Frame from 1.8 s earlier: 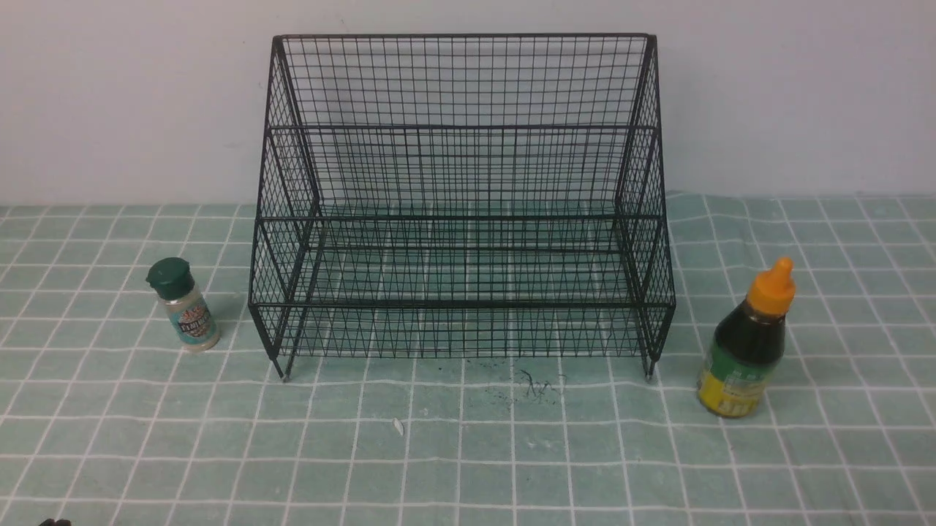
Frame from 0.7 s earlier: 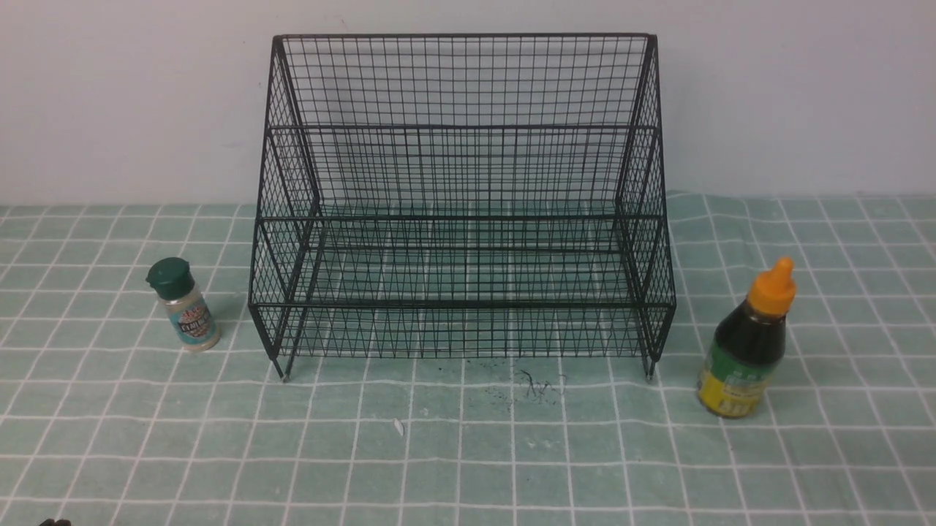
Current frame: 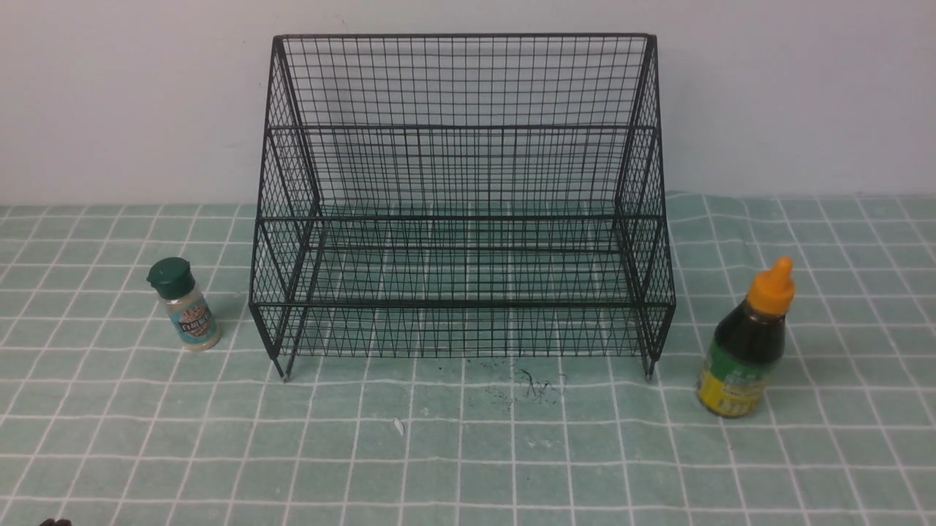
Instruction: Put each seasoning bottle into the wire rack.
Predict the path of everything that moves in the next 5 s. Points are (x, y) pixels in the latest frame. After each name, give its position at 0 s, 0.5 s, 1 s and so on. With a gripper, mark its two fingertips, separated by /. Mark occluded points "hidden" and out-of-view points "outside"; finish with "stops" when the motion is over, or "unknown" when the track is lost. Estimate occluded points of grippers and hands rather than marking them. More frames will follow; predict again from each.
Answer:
dark sauce bottle with orange cap: (746, 345) (746, 345) (745, 345) (737, 327) (686, 230) (611, 232) (605, 267) stops
robot's right gripper: outside outside (749, 277)/(823, 275) (754, 310)/(789, 303) (683, 159)/(718, 147) (602, 175)/(632, 167) (589, 225)/(618, 212) (651, 125)/(704, 105) outside outside outside

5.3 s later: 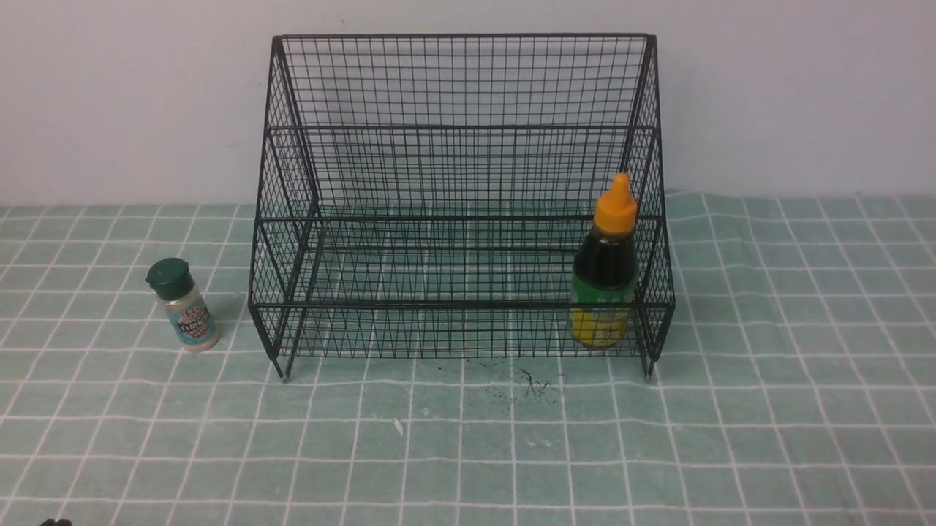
small shaker with green cap: (183, 304) (183, 304) (183, 304) (183, 304) (183, 304) (183, 304) (183, 304) (183, 304) (162, 271) (166, 224) (277, 206)
robot's left gripper: outside outside outside (42, 502)/(42, 502) outside (87, 356)/(87, 356) (109, 274)/(113, 274) (131, 257)/(198, 256) (162, 287)/(199, 286) (101, 163)/(145, 164) (301, 182)/(339, 191)

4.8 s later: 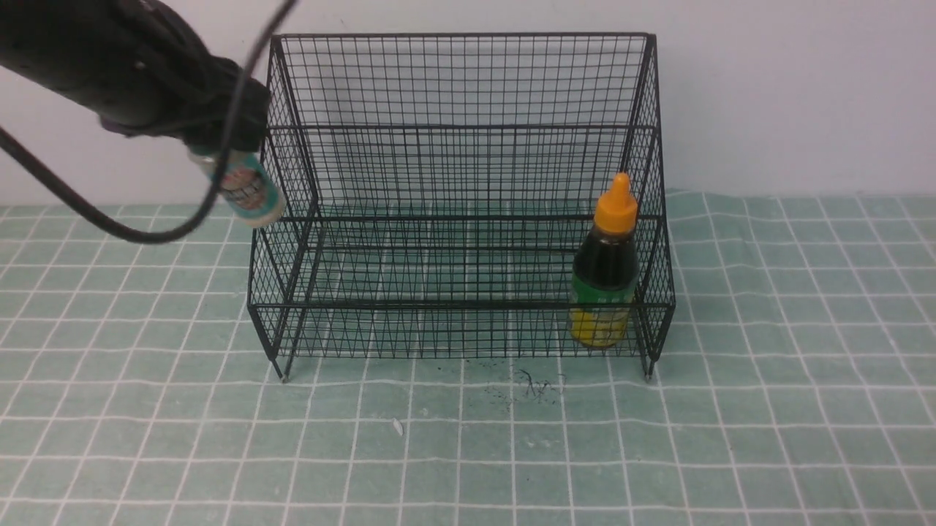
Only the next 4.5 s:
small shaker with green cap: (238, 172) (335, 256) (342, 291) stops
robot's left gripper: (217, 131)/(259, 138) (330, 226)/(364, 236) (334, 263)/(373, 276) (290, 151)/(333, 160) (82, 129)/(82, 129) outside (45, 498)/(45, 498) outside stops

